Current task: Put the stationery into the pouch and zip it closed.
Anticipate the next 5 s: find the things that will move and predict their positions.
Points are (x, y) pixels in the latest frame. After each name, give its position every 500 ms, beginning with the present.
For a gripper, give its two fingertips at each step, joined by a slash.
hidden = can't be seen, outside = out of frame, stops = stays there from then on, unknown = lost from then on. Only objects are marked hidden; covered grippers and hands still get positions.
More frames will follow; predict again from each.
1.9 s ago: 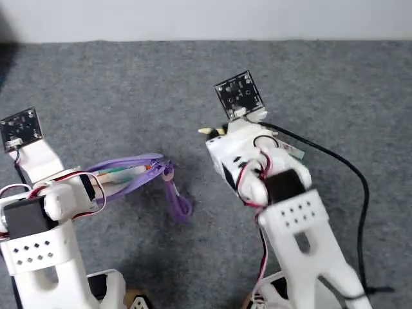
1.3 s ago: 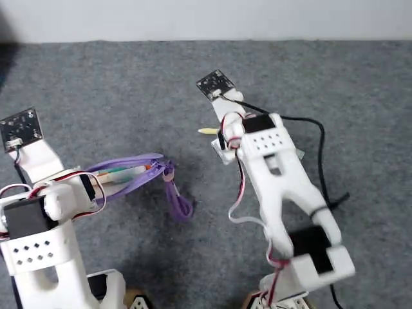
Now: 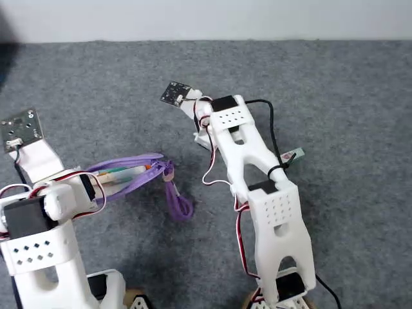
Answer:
yellow pen: (237, 136) (216, 158) (214, 193) (183, 197) (135, 165) (111, 140) (105, 149) (115, 153) (130, 166) (128, 176) (118, 179)
right gripper: (223, 131)/(228, 126) (201, 144)/(207, 139) (189, 169)/(196, 163) (154, 172)/(165, 164) (109, 144)/(122, 135) (86, 120)/(99, 109) (78, 130)/(90, 118) (95, 137)/(108, 127) (129, 157)/(140, 147) (175, 167)/(188, 161) (229, 164)/(248, 163)

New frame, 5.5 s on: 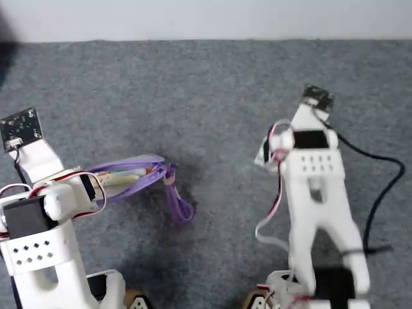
pale green eraser: hidden (288, 158) (288, 158) (276, 165) hidden hidden (109, 156) (105, 164) (105, 171) (106, 171) (107, 176)
right gripper: (283, 161)/(308, 166) (282, 147)/(303, 162) (285, 151)/(294, 164) (274, 154)/(285, 161) (252, 182)/(256, 174) (181, 180)/(191, 167) (99, 169)/(118, 154) (99, 175)/(125, 157) (139, 174)/(158, 158) (103, 192)/(118, 174) (137, 189)/(154, 174)

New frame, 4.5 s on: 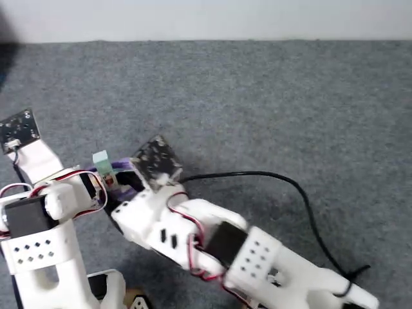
purple mesh zipper pouch: (109, 183) (110, 183) (111, 182) (111, 182) (111, 182) (111, 180) (121, 178) (173, 171) (225, 165) (243, 175) (274, 191)
yellow pen: (109, 180) (112, 179) (114, 178) (114, 178) (114, 178) (114, 176) (124, 174) (174, 167) (225, 161) hidden (265, 177)
pale green eraser: (106, 171) (107, 176) (108, 182) (108, 182) (108, 181) (105, 181) (113, 177) (170, 159) (227, 142) (281, 169) hidden
orange marker: hidden hidden (118, 175) (118, 175) (118, 175) (118, 174) (128, 172) (176, 170) (224, 169) hidden (261, 175)
left gripper: (75, 193)/(77, 198) (75, 193)/(77, 198) (75, 193)/(77, 198) (75, 193)/(77, 198) (75, 193)/(77, 198) (75, 192)/(77, 197) (87, 186)/(92, 192) (148, 160)/(168, 172) (210, 134)/(243, 152) (250, 133)/(282, 156) (220, 109)/(257, 126)
right gripper: (103, 192)/(118, 174) (137, 189)/(154, 174) (171, 187)/(189, 174) (165, 187)/(182, 175) (167, 178)/(176, 173) (172, 183)/(182, 176) (179, 191)/(189, 184) (190, 218)/(199, 211) (201, 245)/(210, 237) (203, 237)/(210, 232) (212, 222)/(219, 218)

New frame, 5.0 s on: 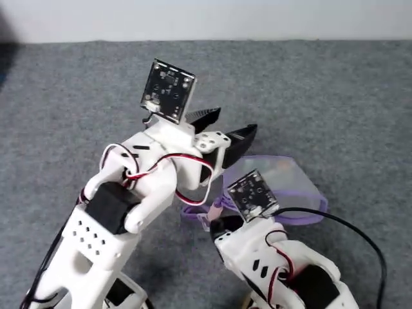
purple mesh zipper pouch: (274, 191) (291, 181) (310, 172) (318, 169) (318, 177) (318, 182) (318, 181) (317, 180) (317, 179) (315, 169) (314, 158)
yellow pen: (265, 177) (276, 173) (294, 162) (303, 156) (308, 163) (310, 167) (310, 167) (310, 165) (309, 163) (305, 157) (301, 149)
pale green eraser: hidden hidden (310, 148) (310, 149) (313, 153) (314, 156) (314, 155) (314, 154) (314, 152) (311, 148) (308, 144)
orange marker: (261, 175) (271, 171) (287, 160) (296, 156) (301, 164) (304, 169) (304, 169) (303, 167) (302, 165) (298, 158) (293, 149)
green and white glue stick: hidden (268, 160) (275, 148) (281, 137) (285, 138) (286, 140) (286, 139) (286, 138) (285, 137) (282, 136) (278, 136)
left gripper: (220, 109)/(257, 126) (195, 128)/(230, 142) (184, 145)/(217, 157) (182, 157)/(214, 168) (179, 162)/(211, 170) (162, 156)/(193, 162) (140, 148)/(171, 152) (140, 148)/(171, 152) (140, 148)/(171, 152) (161, 146)/(192, 155) (187, 145)/(218, 159)
right gripper: (212, 222)/(219, 218) (259, 213)/(267, 211) (300, 208)/(308, 208) (314, 213)/(322, 215) (317, 232)/(325, 235) (312, 240)/(326, 246) (301, 237)/(323, 247) (302, 238)/(317, 246) (302, 239)/(311, 245) (302, 221)/(311, 225) (301, 199)/(314, 200)

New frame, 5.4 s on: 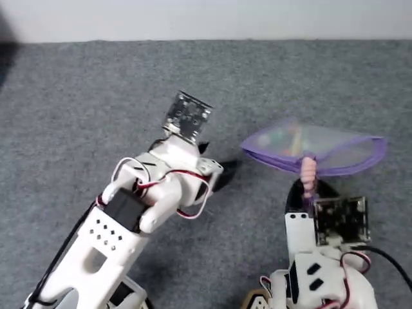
purple mesh zipper pouch: (312, 148) (311, 153) (311, 159) (310, 152) (308, 146) (302, 151) (294, 157) (294, 157) (291, 155) (289, 153) (293, 156)
left gripper: (209, 143)/(239, 162) (241, 154)/(272, 179) (267, 161)/(292, 188) (288, 154)/(299, 169) (295, 152)/(300, 159) (285, 159)/(290, 166) (274, 166)/(279, 173) (274, 166)/(279, 173) (272, 164)/(277, 170) (271, 162)/(275, 168) (274, 165)/(279, 171)
right gripper: (300, 181)/(315, 180) (302, 173)/(321, 173) (303, 175)/(324, 174) (303, 180)/(324, 180) (320, 169)/(340, 170) (353, 155)/(368, 158) (352, 168)/(360, 170) (304, 198)/(325, 198) (284, 194)/(314, 192) (281, 177)/(303, 174) (290, 171)/(314, 169)

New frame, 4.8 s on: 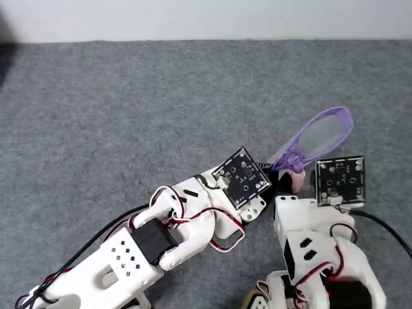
purple mesh zipper pouch: (293, 156) (294, 156) (308, 145) (307, 145) (306, 145) (295, 152) (271, 170) (252, 179) (242, 178) (231, 177) (229, 177)
left gripper: (274, 165)/(278, 171) (275, 164)/(279, 171) (274, 167)/(277, 174) (277, 164)/(297, 184) (292, 153)/(307, 169) (293, 151)/(299, 158) (281, 155)/(286, 162) (268, 155)/(274, 162) (254, 152)/(260, 159) (240, 148)/(247, 155) (237, 148)/(245, 154)
right gripper: (286, 174)/(314, 171) (295, 168)/(314, 167) (333, 144)/(351, 145) (319, 144)/(338, 144) (312, 149)/(330, 148) (322, 141)/(341, 139) (335, 131)/(352, 129) (334, 141)/(349, 140) (325, 161)/(341, 160) (317, 181)/(332, 180) (306, 182)/(340, 180)

